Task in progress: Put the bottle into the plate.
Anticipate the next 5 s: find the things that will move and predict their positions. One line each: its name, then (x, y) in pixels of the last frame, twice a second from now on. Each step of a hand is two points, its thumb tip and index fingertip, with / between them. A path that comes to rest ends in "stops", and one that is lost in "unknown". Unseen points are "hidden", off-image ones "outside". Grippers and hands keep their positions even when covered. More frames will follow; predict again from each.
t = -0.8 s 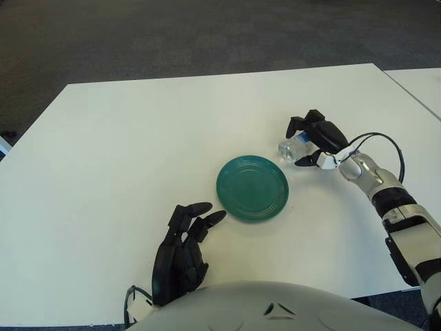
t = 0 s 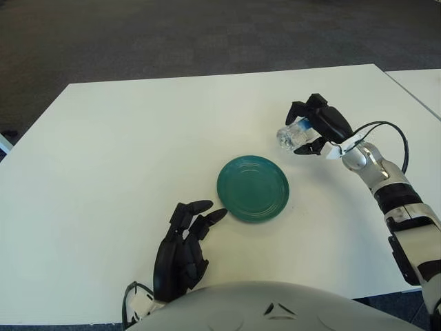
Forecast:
clear water bottle with blue cap: (300, 132) (291, 142) (282, 152) (273, 162) (265, 168) (261, 172) (256, 176) (251, 181) (248, 183) stops
green plate: (253, 189) (253, 189) (253, 189) (253, 189) (253, 189) (252, 190) (249, 192) (246, 193) stops
left robot hand: (195, 231)/(212, 203) (198, 222)/(214, 198) (201, 212)/(215, 192) (204, 206)/(217, 188) (204, 204)/(217, 187) (202, 203)/(215, 186) (200, 202)/(209, 182) (198, 200)/(203, 179) (195, 197)/(198, 175) (191, 190)/(194, 170) (187, 185)/(192, 166)
right robot hand: (294, 152)/(287, 124) (289, 163)/(277, 136) (284, 174)/(268, 149) (278, 184)/(258, 159) (271, 189)/(250, 165) (268, 192)/(246, 167) (266, 194)/(243, 167) (263, 197)/(240, 166) (263, 194)/(240, 161) (267, 183)/(243, 151) (272, 170)/(250, 141)

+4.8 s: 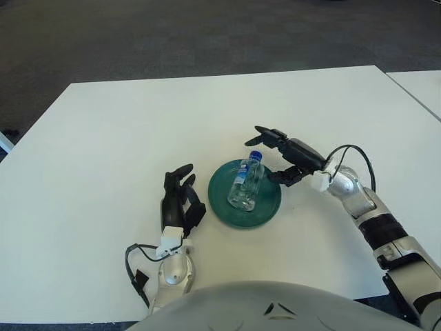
left robot hand: (188, 185)/(192, 166) (186, 185)/(191, 164) (180, 184)/(187, 165) (171, 184)/(176, 168) (170, 184)/(172, 170) (170, 185)/(170, 171) (170, 186)/(167, 172) (165, 185)/(162, 171) (169, 180)/(165, 168) (171, 177)/(169, 164) (172, 176)/(169, 162)
right robot hand: (269, 177)/(245, 144) (276, 160)/(258, 136) (280, 152)/(265, 134) (277, 156)/(264, 138) (276, 158)/(263, 139) (274, 158)/(262, 139) (273, 159)/(261, 139) (280, 155)/(271, 135) (287, 153)/(279, 133) (291, 152)/(283, 132) (290, 152)/(283, 132)

